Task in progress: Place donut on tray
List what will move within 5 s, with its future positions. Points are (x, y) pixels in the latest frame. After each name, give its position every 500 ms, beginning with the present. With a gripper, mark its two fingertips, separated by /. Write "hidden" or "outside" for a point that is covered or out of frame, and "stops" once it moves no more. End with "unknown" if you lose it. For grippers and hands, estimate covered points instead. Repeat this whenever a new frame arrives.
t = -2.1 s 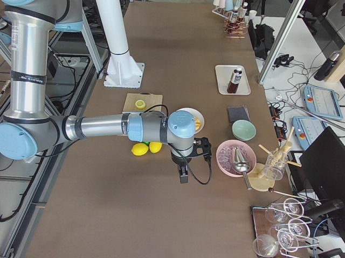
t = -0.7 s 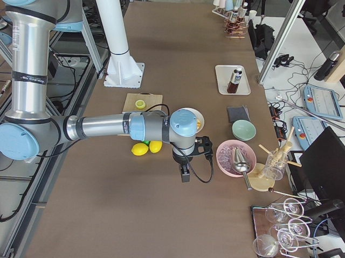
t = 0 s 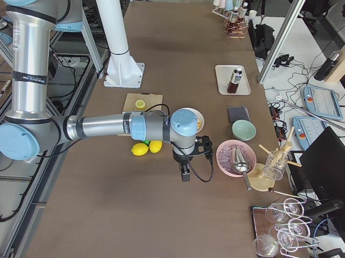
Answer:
white plate: (189, 121) (189, 121) (189, 121) (189, 121) (189, 121) (189, 121) (189, 120) (188, 119) (188, 108) (189, 90) (189, 78)
yellow donut: (192, 124) hidden hidden hidden hidden hidden (192, 123) (192, 122) (191, 110) (191, 92) (191, 80)
robot's left gripper: outside outside outside outside outside outside outside outside outside (195, 2)/(194, 5) (193, 25)/(192, 28)
robot's right gripper: (181, 159)/(184, 178) (179, 160)/(182, 179) (180, 147)/(181, 166) (189, 139)/(188, 154) (190, 133)/(188, 146) (187, 130)/(186, 142) (186, 129)/(184, 139) (184, 133)/(184, 133) (186, 120)/(186, 121) (184, 101)/(184, 102) (184, 87)/(184, 87)

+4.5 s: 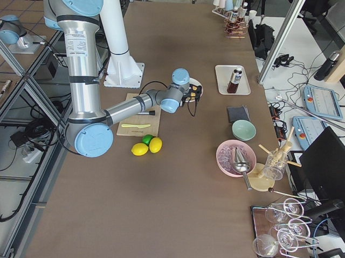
white plate: (189, 90) (189, 78) (189, 66) (189, 56) (189, 56) (188, 57) (192, 57) (203, 58) (216, 64) (226, 70) (228, 71)
yellow donut: (191, 92) (191, 80) (191, 68) (191, 58) (191, 58) (191, 58) (195, 59) (205, 61) (219, 67) (230, 72) (232, 73)
robot's left gripper: (195, 2)/(193, 4) (193, 25)/(192, 28) (184, 40)/(184, 44) (183, 45)/(183, 48) (182, 47)/(182, 49) (182, 48)/(182, 49) (184, 49)/(184, 49) (195, 51)/(195, 51) (211, 58)/(211, 58) (220, 64)/(220, 64) (223, 66)/(223, 66)
robot's right gripper: (184, 101)/(184, 102) (184, 87)/(184, 87) (185, 70)/(185, 71) (184, 65)/(184, 65) (183, 63)/(183, 64) (182, 62)/(182, 63) (184, 59)/(182, 65) (187, 66)/(184, 78) (190, 83)/(188, 95) (193, 94)/(192, 106) (192, 98)/(192, 111)

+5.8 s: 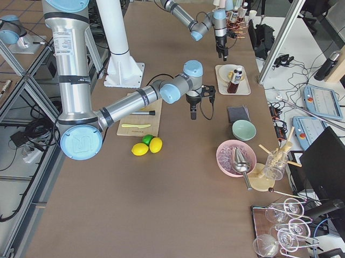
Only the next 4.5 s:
robot's left gripper: (220, 59)/(224, 62) (208, 39)/(210, 42) (201, 14)/(198, 18) (195, 1)/(192, 6) outside/(189, 2) outside/(188, 0) outside stops
robot's right gripper: (194, 105)/(194, 119) (200, 124)/(201, 138) (204, 149)/(207, 166) (203, 165)/(208, 184) (207, 168)/(210, 188) (207, 170)/(211, 190) (206, 170)/(210, 190) (205, 168)/(208, 189) (202, 170)/(204, 191) (201, 169)/(204, 190)

